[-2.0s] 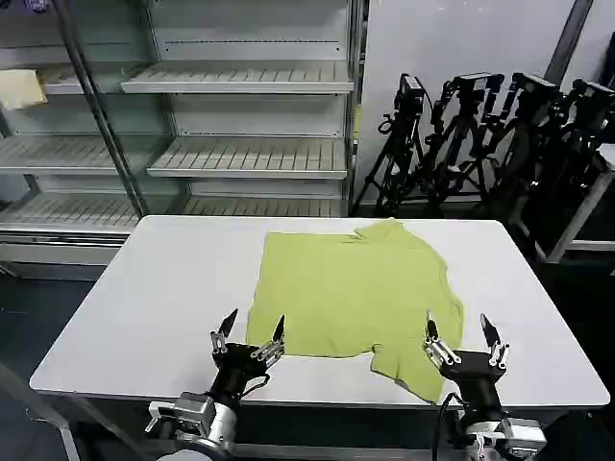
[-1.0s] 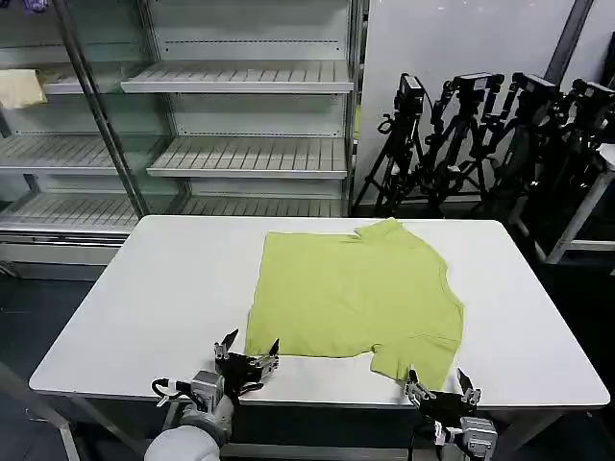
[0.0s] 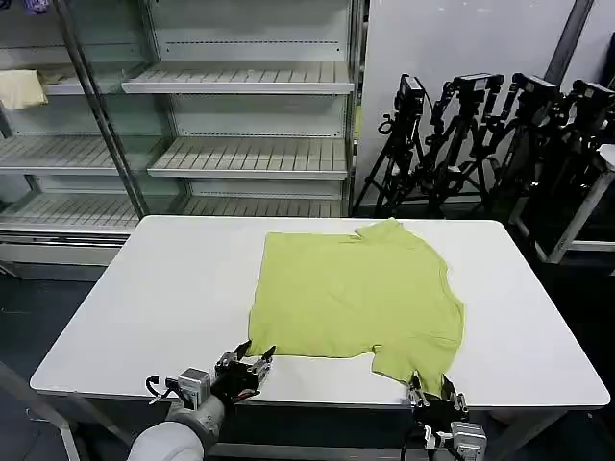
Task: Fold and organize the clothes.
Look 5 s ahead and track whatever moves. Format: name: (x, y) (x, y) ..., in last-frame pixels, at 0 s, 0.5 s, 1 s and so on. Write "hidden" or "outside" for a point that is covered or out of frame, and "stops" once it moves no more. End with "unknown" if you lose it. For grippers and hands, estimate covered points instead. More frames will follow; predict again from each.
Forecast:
robot's left gripper: (258, 355) (260, 359) (257, 361) (242, 358) (243, 344) (245, 323) (252, 315) (259, 317) (258, 314) (253, 319) (257, 326)
robot's right gripper: (427, 377) (429, 374) (439, 368) (451, 357) (456, 333) (451, 312) (444, 301) (438, 300) (428, 307) (442, 317) (461, 332)

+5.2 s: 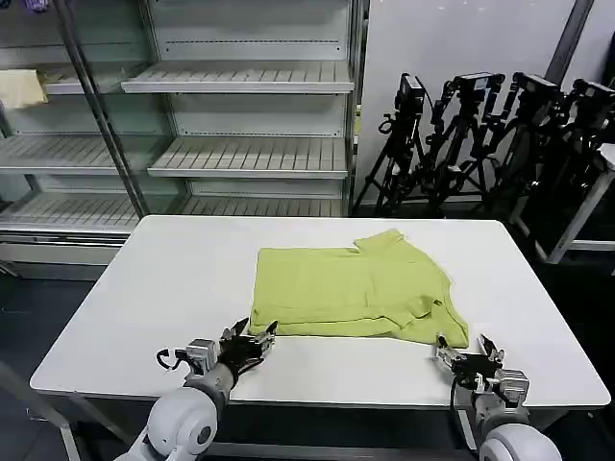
lime green T-shirt: (357, 291) (358, 292) (358, 300) (357, 313) (355, 324) (355, 329) stops
robot's left gripper: (259, 327) (258, 333) (256, 338) (251, 357) (238, 371) (225, 354) (230, 324) (248, 292) (258, 278) (265, 279) (260, 284)
robot's right gripper: (458, 335) (457, 336) (460, 341) (463, 361) (466, 374) (474, 344) (462, 297) (429, 264) (407, 257) (395, 253) (393, 257)

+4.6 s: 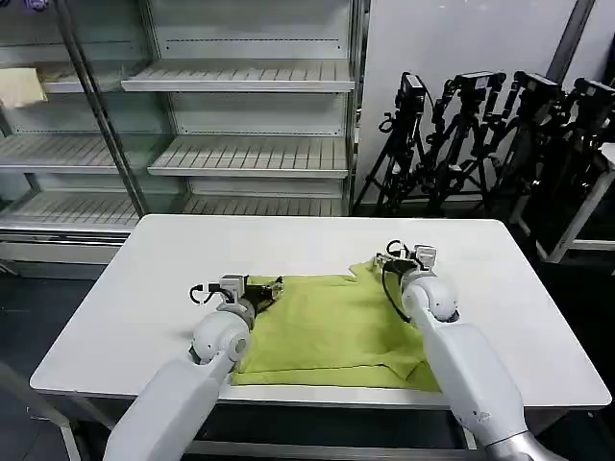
lime green T-shirt: (354, 329) (353, 329) (353, 329) (353, 329) (352, 334) (352, 343) (353, 350) stops
robot's left gripper: (264, 279) (260, 284) (257, 283) (253, 277) (248, 291) (241, 308) (245, 332) (239, 334) (241, 347) stops
robot's right gripper: (394, 254) (393, 258) (393, 251) (401, 238) (421, 256) (436, 294) (437, 317) (442, 320) (442, 330) (438, 339) (435, 341)

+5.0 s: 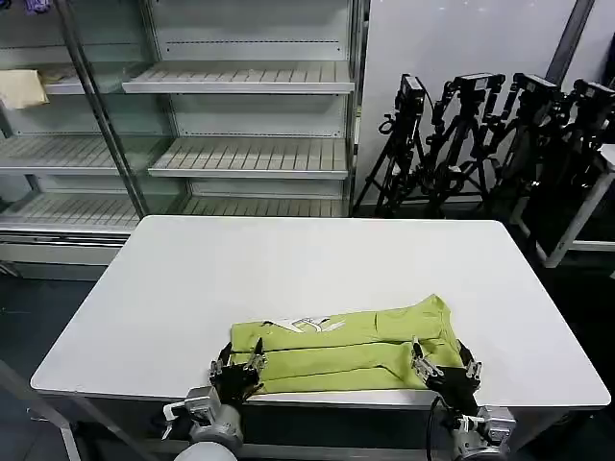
lime green T-shirt: (354, 352) (354, 352) (346, 350) (290, 350) (278, 350) stops
robot's left gripper: (245, 350) (244, 352) (231, 333) (179, 317) (160, 323) (164, 345) (168, 363) (160, 358) (176, 354) stops
robot's right gripper: (435, 341) (431, 343) (427, 342) (429, 342) (429, 343) (425, 344) stops

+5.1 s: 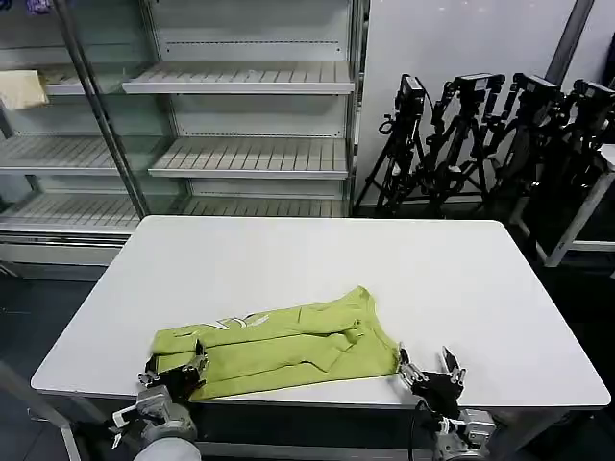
lime green T-shirt: (279, 351) (280, 351) (273, 349) (254, 343) (239, 338) (241, 336) (263, 335) (271, 337) stops
robot's left gripper: (180, 355) (183, 361) (177, 353) (152, 329) (121, 301) (183, 287) (252, 297) (296, 319) (298, 311) (237, 319) (222, 330)
robot's right gripper: (422, 346) (421, 346) (421, 347) (423, 347) (427, 350) (431, 356) (435, 358) (438, 358) (434, 357) (429, 355) (436, 356)

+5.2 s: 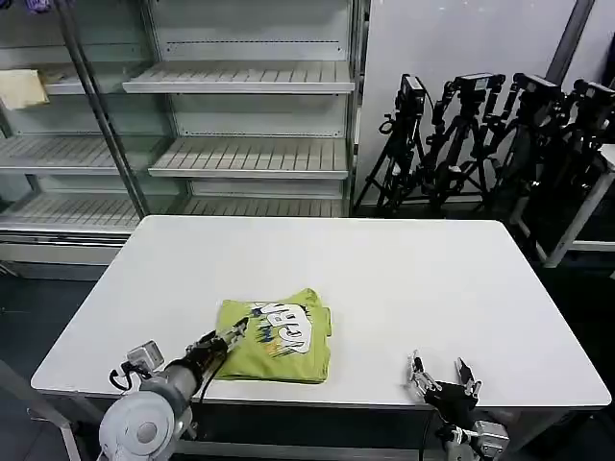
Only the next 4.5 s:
lime green T-shirt: (272, 340) (275, 340) (283, 341) (277, 341) (192, 309) (133, 291) (209, 299) (282, 293) (318, 293) (339, 293)
robot's left gripper: (228, 331) (239, 331) (244, 334) (241, 330) (167, 290) (129, 266) (236, 293) (314, 286) (361, 271) (342, 254)
robot's right gripper: (437, 356) (438, 356) (439, 357) (442, 353) (440, 350) (437, 350) (441, 352) (446, 349) (447, 342) (442, 327)

